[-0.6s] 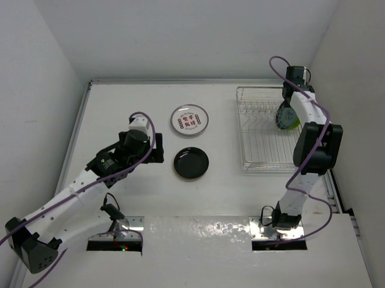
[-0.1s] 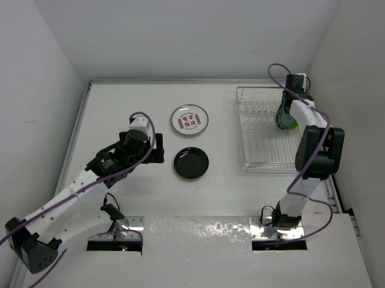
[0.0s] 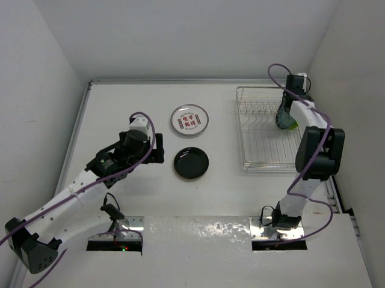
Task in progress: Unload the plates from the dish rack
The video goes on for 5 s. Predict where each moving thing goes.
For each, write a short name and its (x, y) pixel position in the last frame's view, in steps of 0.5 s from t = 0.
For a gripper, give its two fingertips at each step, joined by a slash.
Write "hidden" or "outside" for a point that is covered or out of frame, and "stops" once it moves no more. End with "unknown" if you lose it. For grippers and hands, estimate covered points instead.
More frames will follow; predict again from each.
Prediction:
blue patterned plate: (287, 115) (291, 108) (284, 106) (227, 127) (198, 149) (195, 152) (192, 160) stops
robot's left gripper: (139, 148)/(162, 150) (140, 148)/(162, 150) (139, 148)/(161, 149) (157, 139)/(175, 142) (177, 147)/(188, 148) (182, 146)/(182, 146) (181, 155)/(182, 155) (169, 156)/(186, 154) (168, 154)/(188, 154) (155, 155)/(176, 158) (155, 157)/(176, 161)
robot's right gripper: (297, 110)/(299, 110) (302, 108)/(302, 108) (310, 98)/(310, 98) (241, 129)/(241, 129) (213, 145)/(213, 145) (215, 149)/(231, 148) (234, 152)/(254, 151) (241, 154)/(262, 153) (271, 139)/(293, 140) (291, 122)/(311, 127) (301, 114)/(313, 119)

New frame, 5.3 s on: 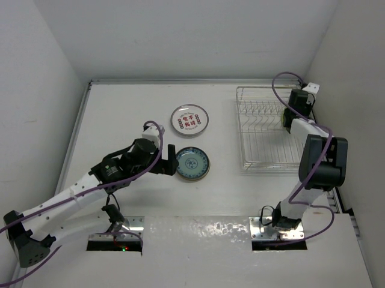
lime green plate: (294, 113) (294, 113) hidden hidden (247, 117) (192, 157) (190, 158) (190, 160) (192, 163) stops
robot's left gripper: (156, 157)/(177, 162) (156, 158)/(177, 162) (157, 158)/(177, 162) (154, 156)/(175, 160) (153, 142)/(170, 145) (162, 147)/(175, 147) (174, 147)/(174, 147) (176, 149)/(176, 149) (169, 153)/(184, 151) (156, 147)/(176, 144) (111, 133)/(133, 123)
robot's right gripper: (303, 114)/(306, 115) (304, 117)/(304, 117) (310, 114)/(310, 114) (308, 102)/(308, 102) (245, 127)/(245, 127) (205, 155)/(205, 155) (203, 159)/(211, 157) (228, 153)/(247, 152) (232, 158)/(252, 155) (245, 155)/(268, 152) (274, 152)/(300, 152)

